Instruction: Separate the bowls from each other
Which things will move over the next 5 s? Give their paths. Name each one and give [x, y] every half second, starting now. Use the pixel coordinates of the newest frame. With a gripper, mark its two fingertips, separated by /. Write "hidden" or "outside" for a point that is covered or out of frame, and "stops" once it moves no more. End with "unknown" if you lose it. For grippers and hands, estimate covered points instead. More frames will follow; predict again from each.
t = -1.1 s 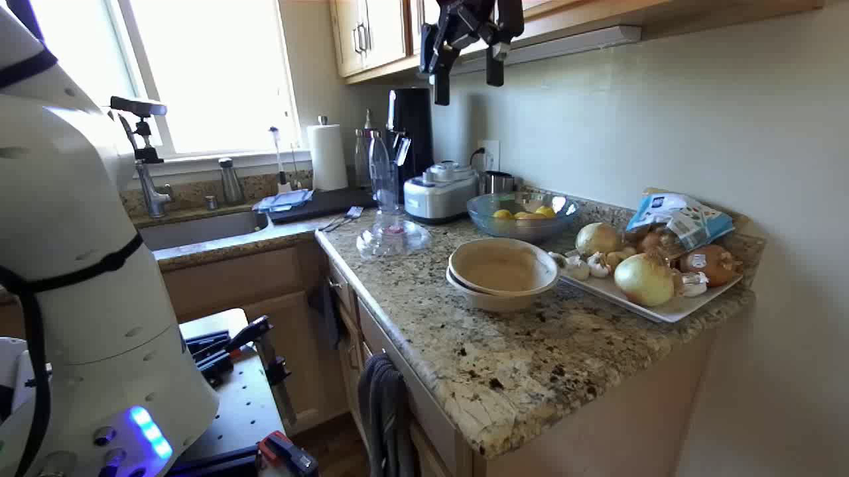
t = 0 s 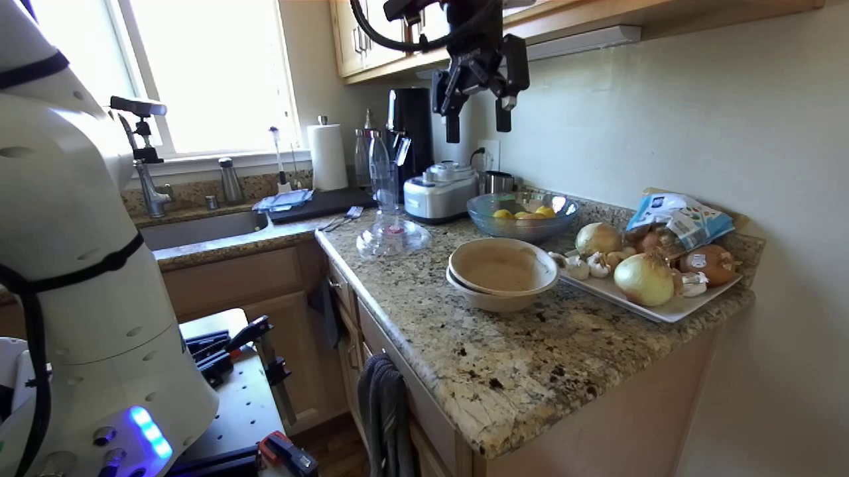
gripper: [504, 131]/[457, 142] [494, 171]/[454, 177] [493, 173]/[454, 178] [483, 184]/[450, 184] [476, 211]/[448, 209] [476, 225]/[448, 224] [474, 232]/[446, 231] [471, 243]/[442, 241] [483, 246]/[453, 248] [480, 255]/[460, 256] [472, 257]/[467, 257]

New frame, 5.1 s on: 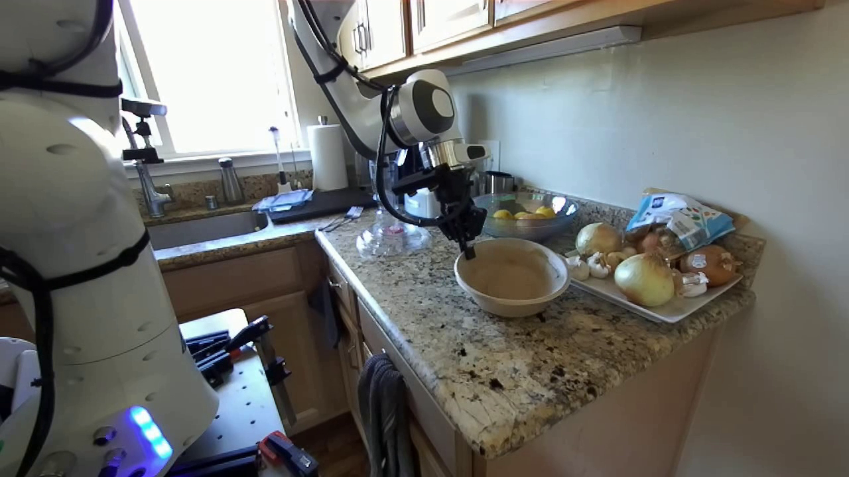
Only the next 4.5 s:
beige bowl: [512, 276] [512, 273] [512, 263] [516, 240] [494, 228] [462, 223] [432, 224] [425, 244] [425, 253] [426, 255]
gripper: [471, 257]/[469, 257] [473, 254]/[470, 255] [476, 237]/[473, 237] [481, 214]/[479, 215] [465, 203]/[462, 204] [428, 201]/[425, 201] [402, 202]/[400, 202] [395, 224]/[393, 224] [397, 240]/[395, 240] [403, 236]/[391, 238]

